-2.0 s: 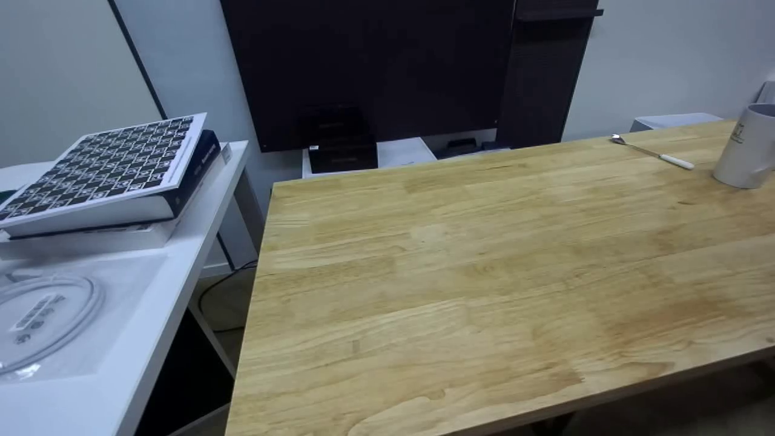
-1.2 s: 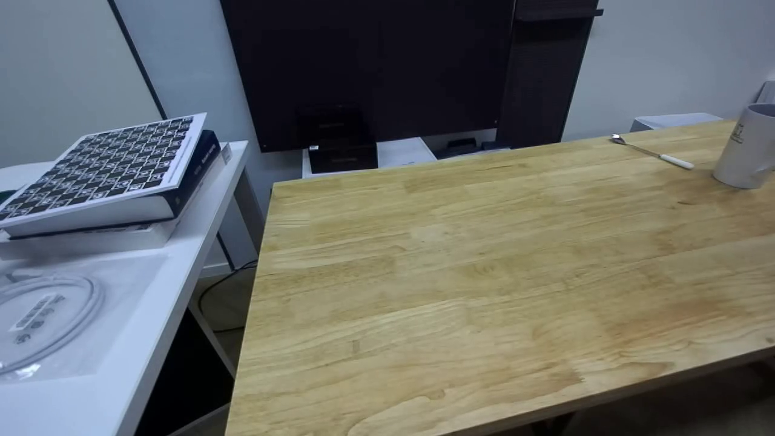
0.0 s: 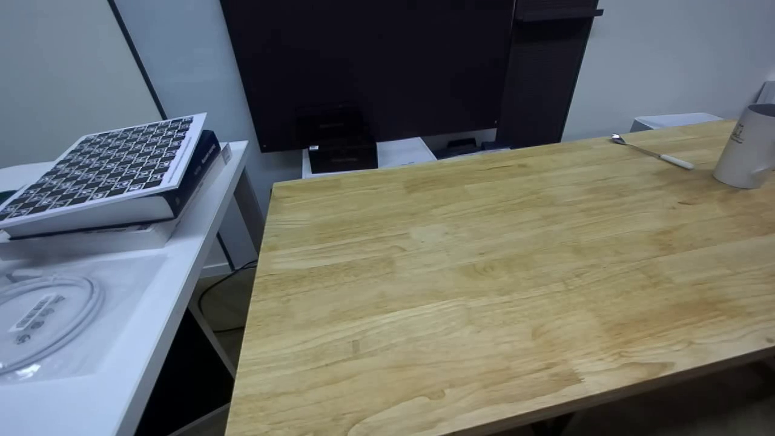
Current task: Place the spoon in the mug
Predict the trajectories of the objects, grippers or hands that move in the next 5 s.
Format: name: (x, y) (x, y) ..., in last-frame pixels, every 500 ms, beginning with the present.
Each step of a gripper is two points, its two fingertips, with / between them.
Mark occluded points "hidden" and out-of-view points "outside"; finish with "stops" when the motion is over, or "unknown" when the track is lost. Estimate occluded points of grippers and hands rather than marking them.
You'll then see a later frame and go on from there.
gripper: outside outside outside outside (761, 2)/(720, 6) (716, 40)/(681, 45) (709, 83)/(675, 89) (707, 112)/(673, 118) (708, 119)/(673, 126) (718, 123)/(682, 130) (716, 130)/(681, 136)

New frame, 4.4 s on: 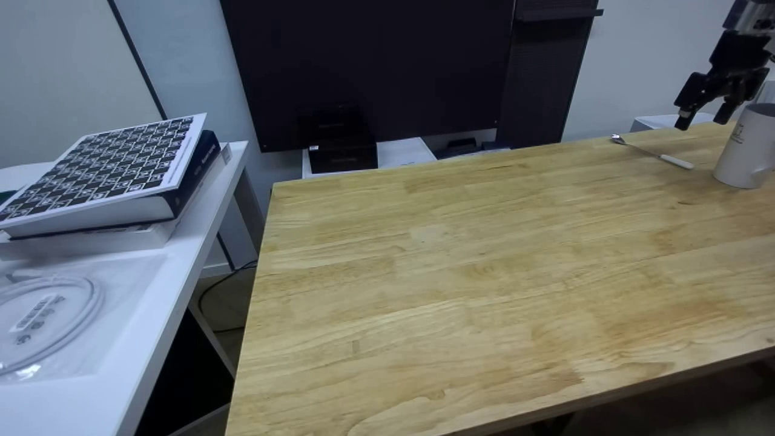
spoon with white handle: (651, 153) (651, 153) (651, 153) (651, 153) (651, 153) (653, 153) (655, 153) (658, 140) (662, 113) (684, 82) (716, 53)
gripper: (718, 123)/(682, 129) (717, 128)/(682, 134) (711, 135)/(676, 141) (701, 142)/(668, 148) (689, 151)/(657, 158) (683, 158)/(657, 165) (674, 160)/(665, 162) (679, 155)/(674, 156) (673, 122)/(669, 123) (703, 86)/(697, 87) (748, 45)/(741, 46)

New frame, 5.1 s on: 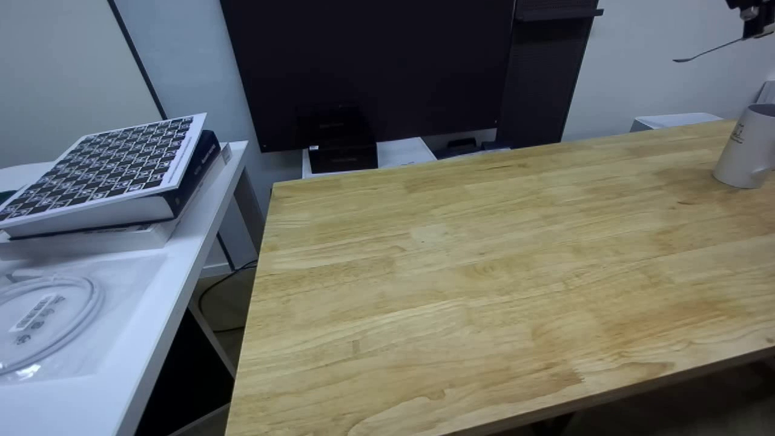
spoon with white handle: (724, 46) (745, 52) (758, 59) (770, 67) hidden hidden hidden hidden hidden hidden hidden
gripper: (761, 36)/(755, 36) outside outside outside outside outside outside outside outside outside outside

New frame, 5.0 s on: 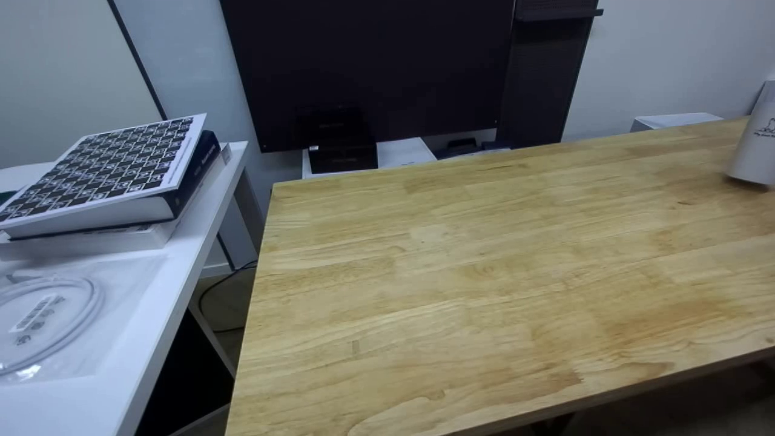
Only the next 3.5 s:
spoon with white handle: hidden hidden hidden (771, 87) (770, 93) (766, 107) (763, 119) (763, 121)
gripper: outside outside outside outside outside outside outside/(773, 42) (743, 12)/(708, 15)

